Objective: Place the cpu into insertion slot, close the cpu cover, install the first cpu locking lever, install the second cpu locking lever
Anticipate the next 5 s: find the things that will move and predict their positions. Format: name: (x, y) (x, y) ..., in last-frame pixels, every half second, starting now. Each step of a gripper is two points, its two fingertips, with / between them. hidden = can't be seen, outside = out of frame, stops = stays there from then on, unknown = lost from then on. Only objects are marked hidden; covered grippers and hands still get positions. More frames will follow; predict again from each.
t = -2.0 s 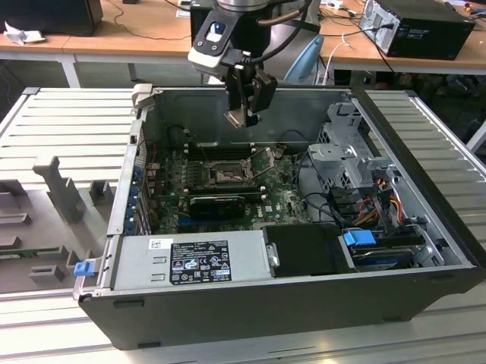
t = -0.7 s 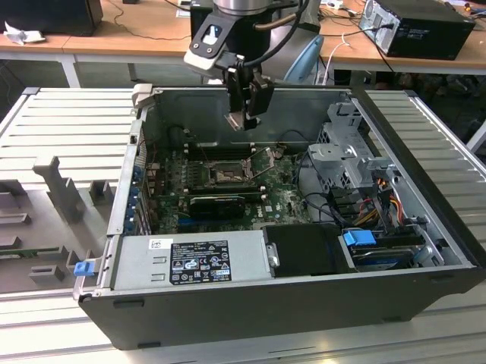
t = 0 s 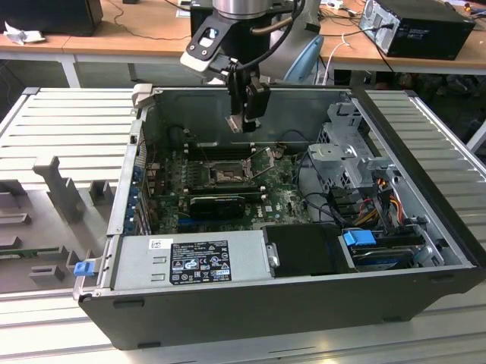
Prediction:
silver square CPU: (243, 123) (243, 126) (244, 128) (242, 131) (241, 137) (241, 143) (240, 148) (240, 153) (238, 158) (237, 162) (235, 166)
gripper: (247, 140)/(237, 124) (246, 142)/(238, 126) (244, 145)/(240, 129) (243, 149)/(239, 133) (242, 156)/(238, 139) (241, 160)/(237, 144) (241, 166)/(237, 149) (240, 172)/(236, 155) (238, 177)/(236, 161) (235, 180)/(233, 163) (234, 183)/(232, 167)

